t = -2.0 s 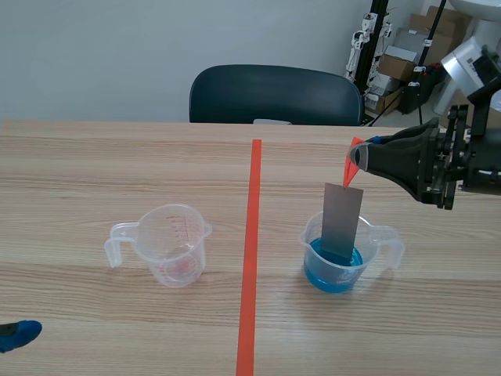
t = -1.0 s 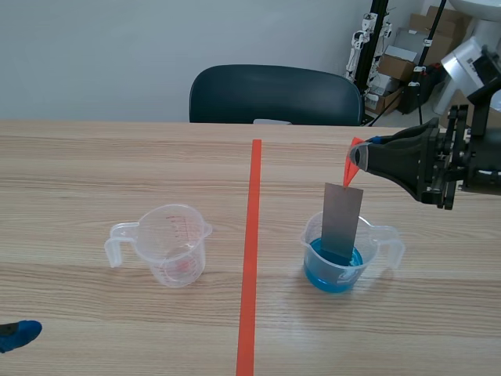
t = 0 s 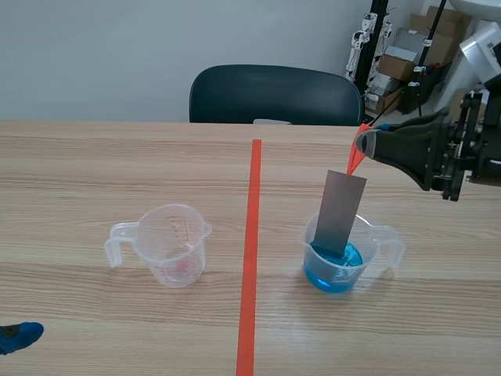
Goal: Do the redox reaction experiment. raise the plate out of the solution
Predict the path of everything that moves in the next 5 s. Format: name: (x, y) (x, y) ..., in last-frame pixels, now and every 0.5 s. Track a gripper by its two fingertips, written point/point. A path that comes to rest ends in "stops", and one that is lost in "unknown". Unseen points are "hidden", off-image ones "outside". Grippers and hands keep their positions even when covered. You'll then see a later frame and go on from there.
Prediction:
gray metal plate: (338, 215) (346, 198) (355, 181) (367, 160) (379, 139) (386, 125) (385, 122) (384, 119) (384, 120) stops
orange plastic clip: (359, 148) (367, 124) (378, 99) (397, 70) (417, 40) (428, 20) (429, 15) (431, 12) (430, 13) (428, 20) (428, 20)
robot's left gripper: (36, 361)/outside (36, 359)/outside (65, 323)/outside (134, 288)/(135, 291) (185, 251)/(185, 251) (214, 219)/(214, 219) (242, 219)/(242, 219) (257, 200)/(257, 200) (261, 210)/(261, 210) (266, 202)/(266, 202) (266, 200)/(266, 200)
robot's right gripper: (365, 141)/(365, 140) (376, 114)/(376, 114) (386, 92)/(386, 91) (407, 54)/(408, 53) (438, 3)/(438, 2) outside outside outside outside outside outside

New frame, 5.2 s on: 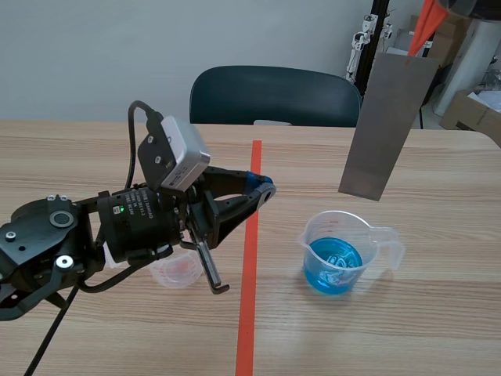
gray metal plate: (384, 124) (384, 124) (384, 124) (384, 124) (384, 124) (384, 124) (384, 124) (384, 124) (384, 125) (387, 130) (388, 133)
orange plastic clip: (428, 20) (428, 20) (428, 20) (428, 20) (428, 20) (428, 20) (428, 20) (428, 20) (428, 20) (428, 27) (427, 31)
robot's left gripper: (267, 199)/(267, 199) (290, 206)/(290, 206) (289, 207)/(289, 207) (289, 207)/(289, 207) (289, 207)/(289, 207) (289, 207)/(289, 207) (289, 207)/(289, 207) (289, 207)/(289, 207) (289, 207)/(289, 207) (289, 207)/(289, 207) (294, 203)/(294, 203)

